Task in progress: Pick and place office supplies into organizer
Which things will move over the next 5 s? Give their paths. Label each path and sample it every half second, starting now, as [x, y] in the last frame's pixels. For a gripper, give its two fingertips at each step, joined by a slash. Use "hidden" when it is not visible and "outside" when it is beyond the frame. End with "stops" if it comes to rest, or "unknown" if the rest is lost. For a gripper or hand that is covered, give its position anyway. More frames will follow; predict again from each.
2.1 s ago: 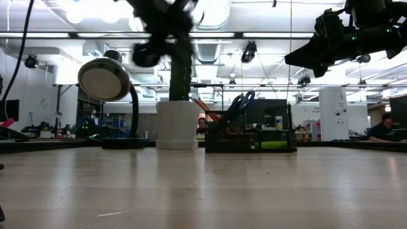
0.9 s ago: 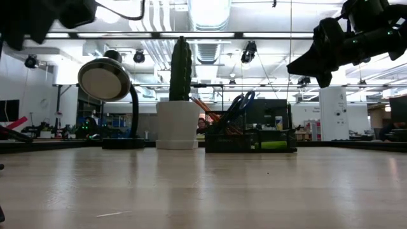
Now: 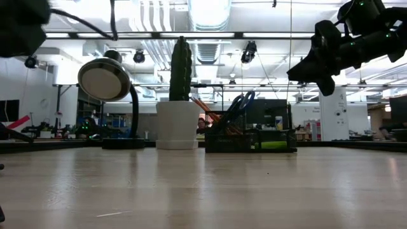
black pen: [1, 167] [1, 167] [1, 167] [1, 167] [1, 167] [1, 167] [4, 166] [8, 163] [18, 157] [31, 151] [58, 146]
robot's left gripper: outside outside outside outside outside outside outside outside [2, 149]/[4, 149] [58, 135]/[60, 134] [113, 124]/[114, 123]

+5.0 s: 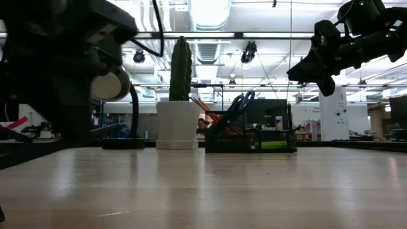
black pen: [58, 146] [146, 128] [217, 91] [227, 58] [221, 52] [224, 66] [222, 76] [222, 90] [219, 96] [222, 104] [225, 116]
robot's left gripper: [113, 124]/[114, 123] [187, 104]/[188, 104] [228, 64]/[229, 63] [224, 37]/[224, 37] [216, 37]/[216, 37] [219, 50]/[219, 50] [218, 61]/[219, 60] [218, 77]/[219, 76] [217, 81]/[218, 81] [220, 91]/[220, 91] [218, 92]/[223, 91]
robot's right gripper: [286, 76]/[287, 78] [286, 76]/[287, 78] [286, 76]/[287, 79] [286, 76]/[287, 79] [282, 66]/[283, 69] stops

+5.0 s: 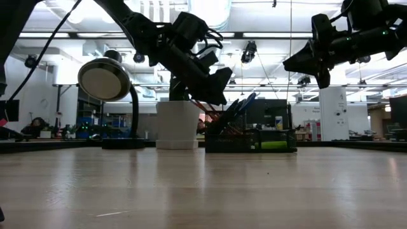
robot's left gripper: [218, 92]/[223, 91] [218, 58]/[224, 55] outside outside outside outside outside outside outside outside outside
robot's right gripper: [282, 66]/[282, 69] [282, 66]/[282, 69] [282, 66]/[282, 69] [282, 67]/[282, 70] [285, 78]/[286, 81] [286, 80]/[287, 82] stops

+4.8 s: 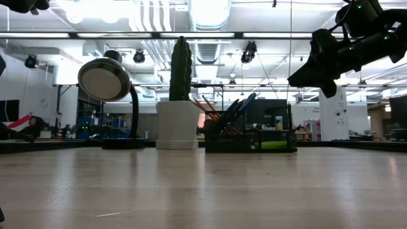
black binder clip: hidden hidden hidden [188, 80] [197, 89] [213, 106] [223, 118] [220, 125] [218, 131] [217, 134] [217, 138]
robot's left gripper: outside outside outside [164, 57]/[164, 57] [218, 60]/[218, 60] [223, 88]/[223, 88] [220, 99]/[220, 99] [216, 105]/[216, 105] [215, 113]/[215, 113] [216, 119]/[216, 119] [215, 122]/[215, 122]

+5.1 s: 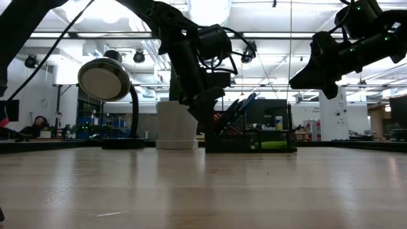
robot's left gripper: [216, 122]/[216, 122] [216, 122]/[217, 122] [215, 120]/[217, 120] [206, 101]/[210, 100] [218, 46]/[222, 39] [221, 7]/outside outside outside outside outside outside
robot's right gripper: [288, 85]/[289, 87] [288, 85]/[289, 87] [288, 85]/[289, 87] [289, 86]/[289, 88] [289, 87]/[290, 89] [289, 87]/[290, 89] [291, 91]/[292, 93] [295, 97]/[296, 99] [296, 98]/[296, 100] [300, 106]/[301, 108] [301, 113]/[302, 114]

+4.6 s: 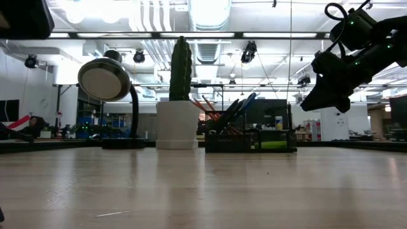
black binder clip: hidden hidden hidden hidden hidden hidden [81, 89] [181, 95] [219, 91] [218, 108] [218, 117]
robot's left gripper: outside outside outside outside outside outside [125, 56]/[125, 56] [187, 79]/[187, 79] [213, 76]/[213, 76] [213, 91]/[213, 91] [215, 99]/[215, 99]

